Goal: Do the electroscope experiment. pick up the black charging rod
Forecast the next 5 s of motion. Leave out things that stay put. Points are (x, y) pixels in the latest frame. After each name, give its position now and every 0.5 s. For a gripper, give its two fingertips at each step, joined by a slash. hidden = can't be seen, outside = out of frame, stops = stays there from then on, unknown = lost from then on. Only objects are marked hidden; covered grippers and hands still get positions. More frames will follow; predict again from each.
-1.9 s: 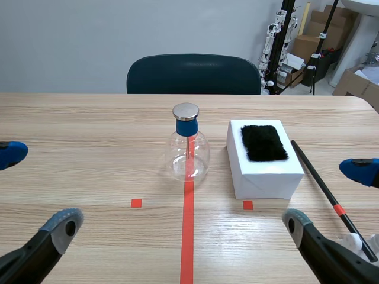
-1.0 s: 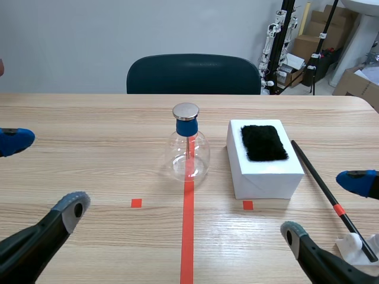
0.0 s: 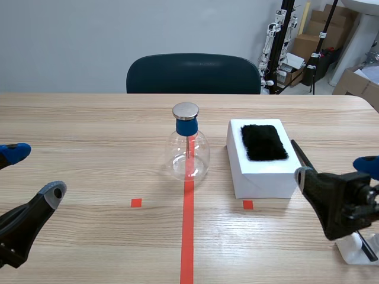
robot's left gripper: (32, 153)/(62, 184) (64, 170)/(89, 204) (58, 170)/(82, 205) (57, 175)/(81, 207) stops
robot's right gripper: (304, 172)/(359, 163) (321, 172)/outside (349, 176)/outside (339, 185)/outside (312, 191)/(361, 179) (319, 207)/(372, 201) (310, 204)/(361, 202) (308, 213)/(359, 214) (304, 212)/(354, 214) (309, 211)/(357, 213) (318, 213)/(358, 214)

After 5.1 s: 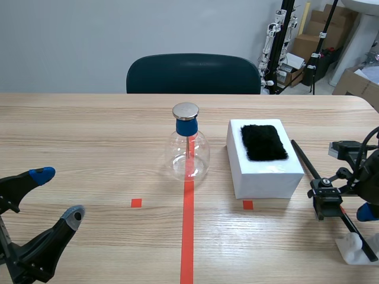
black charging rod with red band: (332, 198) (332, 198) (333, 199) (333, 199) (338, 196) (351, 178) (365, 147) (366, 136) (347, 159) (326, 171) (301, 187)
robot's right gripper: (319, 213)/(357, 214) (327, 210)/(347, 210) (334, 210)/(340, 211) (334, 210)/(340, 211) (338, 210)/(344, 210) (357, 200)/(364, 200) outside outside outside outside (374, 190)/outside

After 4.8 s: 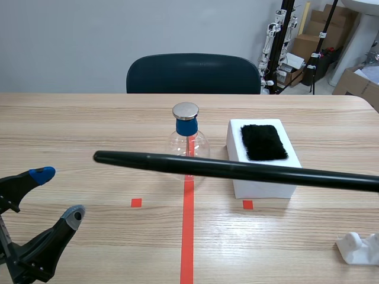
black charging rod with red band: (313, 178) (284, 199) (281, 201) (287, 197) (291, 193) (295, 187) (294, 172) stops
robot's right gripper: outside (354, 197)/(364, 187) (352, 198)/(362, 188) (358, 196)/(369, 186) (364, 194)/(374, 184) (364, 194)/(374, 184) (361, 173)/(372, 163) (357, 174)/(367, 164) stops

